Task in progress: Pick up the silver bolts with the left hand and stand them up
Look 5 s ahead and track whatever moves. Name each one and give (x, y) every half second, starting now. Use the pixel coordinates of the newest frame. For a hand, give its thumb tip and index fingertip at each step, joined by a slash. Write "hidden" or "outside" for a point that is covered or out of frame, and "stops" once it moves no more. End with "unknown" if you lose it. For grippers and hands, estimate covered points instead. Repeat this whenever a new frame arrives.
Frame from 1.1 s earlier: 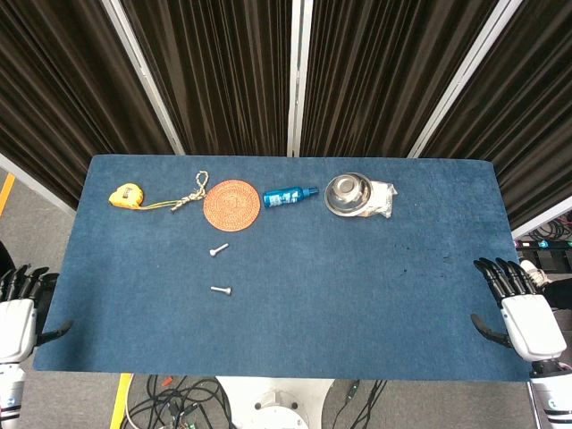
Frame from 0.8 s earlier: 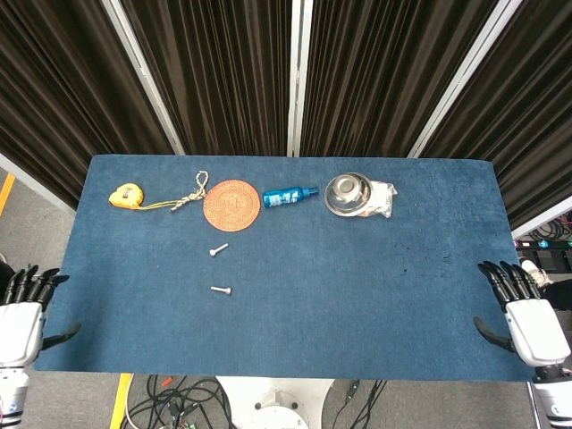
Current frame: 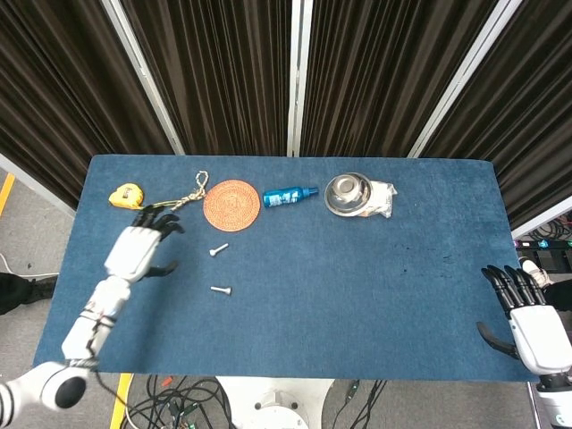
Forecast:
left robot hand: (178, 262)/(184, 231) (234, 257)/(232, 235) (231, 254)/(225, 238) (231, 254)/(225, 240) (228, 258)/(227, 245) (223, 259)/(225, 248) (223, 258)/(227, 248) (228, 255)/(230, 245) (233, 251)/(233, 241) (231, 248)/(231, 238) (229, 247)/(229, 237)
right robot hand: (477, 323)/(482, 269) (483, 320)/(487, 266) (486, 321)/(492, 267) stops

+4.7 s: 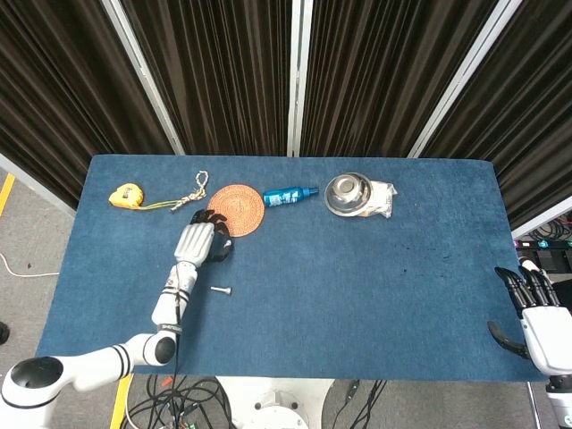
silver bolt: (221, 290) (221, 290) (221, 290) (221, 290) (221, 290) (221, 290) (221, 290) (209, 282) (199, 274) (193, 272) (192, 271)
left robot hand: (230, 247)/(229, 238) (228, 248)/(230, 237) (205, 257)/(210, 241) (208, 282)/(211, 269) (214, 293)/(215, 282) (214, 292)/(215, 284) (214, 291)/(214, 284) (201, 283)/(203, 275) (190, 275)/(194, 266) stops

